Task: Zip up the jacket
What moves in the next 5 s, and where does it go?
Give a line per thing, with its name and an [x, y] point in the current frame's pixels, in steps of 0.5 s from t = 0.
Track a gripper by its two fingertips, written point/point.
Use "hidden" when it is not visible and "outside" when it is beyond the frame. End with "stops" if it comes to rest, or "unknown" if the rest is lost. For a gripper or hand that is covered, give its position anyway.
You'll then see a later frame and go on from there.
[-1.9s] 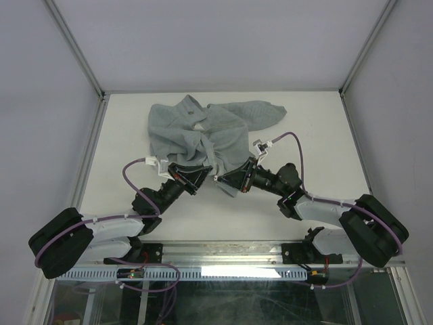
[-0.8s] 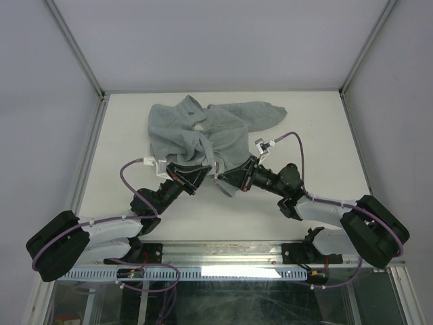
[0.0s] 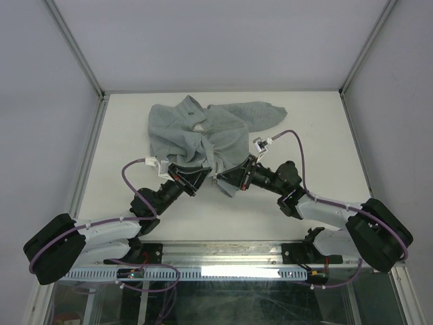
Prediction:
robot's left gripper: [210, 167]/[210, 167] [210, 171]/[210, 171] [209, 176]/[210, 176] [210, 176]/[210, 176] [213, 178]/[213, 178] [215, 179]/[215, 179] [214, 187]/[214, 186] [215, 188]/[215, 188] stops
robot's right gripper: [217, 174]/[217, 174] [217, 172]/[217, 172] [216, 175]/[216, 175] [215, 174]/[215, 174] [218, 171]/[218, 171] [221, 169]/[225, 166] [216, 188]/[224, 175] [212, 200]/[222, 182] [212, 193]/[224, 178] [219, 193]/[227, 181] [220, 193]/[222, 189]

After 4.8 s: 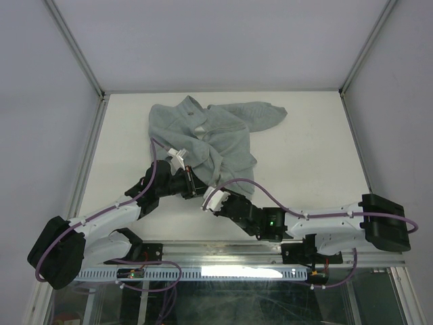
robot's right gripper: [218, 195]/[221, 189] [222, 189]/[223, 187] [219, 190]/[223, 184] [218, 189]/[222, 183] [221, 182]/[221, 182] [220, 195]/[223, 188] [216, 200]/[221, 190] [220, 193]/[221, 193] [220, 194]/[220, 194] [220, 192]/[221, 191] [224, 188]/[225, 186]

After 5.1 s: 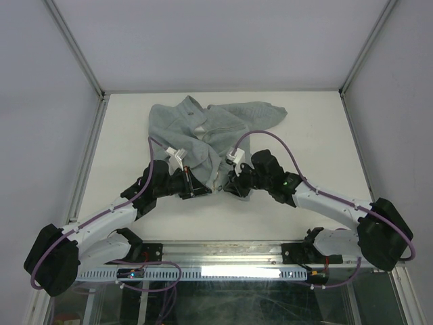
grey zip-up jacket: [206, 142] [206, 142] [206, 142] [206, 142] [206, 142] [205, 143] [204, 148] [206, 149] [207, 149] [223, 142] [228, 140]
robot's left gripper: [211, 191]/[211, 191] [211, 192]/[211, 192] [211, 192]/[211, 192] [211, 192]/[211, 192] [210, 186]/[210, 186] [205, 193]/[206, 193] [190, 205]/[190, 204] [179, 195]/[193, 190] [175, 179]/[189, 172] [178, 159]/[191, 153] [174, 158]/[189, 149]
robot's right gripper: [224, 189]/[225, 186] [218, 195]/[221, 186] [216, 192]/[218, 187] [216, 190]/[216, 190] [220, 176]/[220, 176] [222, 163]/[222, 163] [265, 108]/[265, 108] [230, 138]/[238, 133] [226, 137]/[234, 134] [265, 163]/[273, 163] [254, 166]/[268, 164]

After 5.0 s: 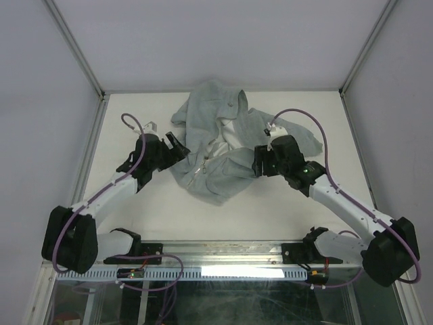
robot's left gripper: [173, 159]/[188, 151] [176, 193]/[187, 181] [192, 188]/[197, 181] [185, 172]/[185, 172] [186, 168]/[187, 168] [188, 148]/[189, 148] stops
robot's right gripper: [254, 166]/[268, 163] [243, 167]/[258, 162] [236, 169]/[250, 162] [220, 176]/[232, 167] [199, 165]/[208, 155] [198, 147]/[206, 141] [203, 147]/[209, 142] [203, 149]/[212, 142] [207, 139]/[212, 136] [203, 138]/[207, 135] [207, 137]/[207, 137]

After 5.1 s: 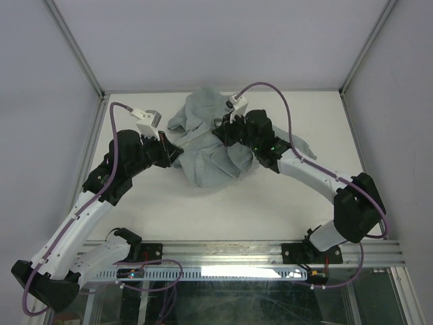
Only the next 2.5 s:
grey zip-up jacket: [232, 139] [232, 141] [234, 145] [234, 154] [237, 161] [237, 161]
robot's left gripper: [181, 149]/[182, 149] [163, 137]/[164, 137] [150, 116]/[151, 116] [148, 143]/[151, 143] [118, 152]/[141, 149] [98, 160]/[122, 153]
robot's right gripper: [215, 130]/[215, 130] [274, 121]/[274, 121] [323, 108]/[323, 108] [318, 134]/[318, 134] [317, 143]/[341, 148] [322, 155]/[348, 162]

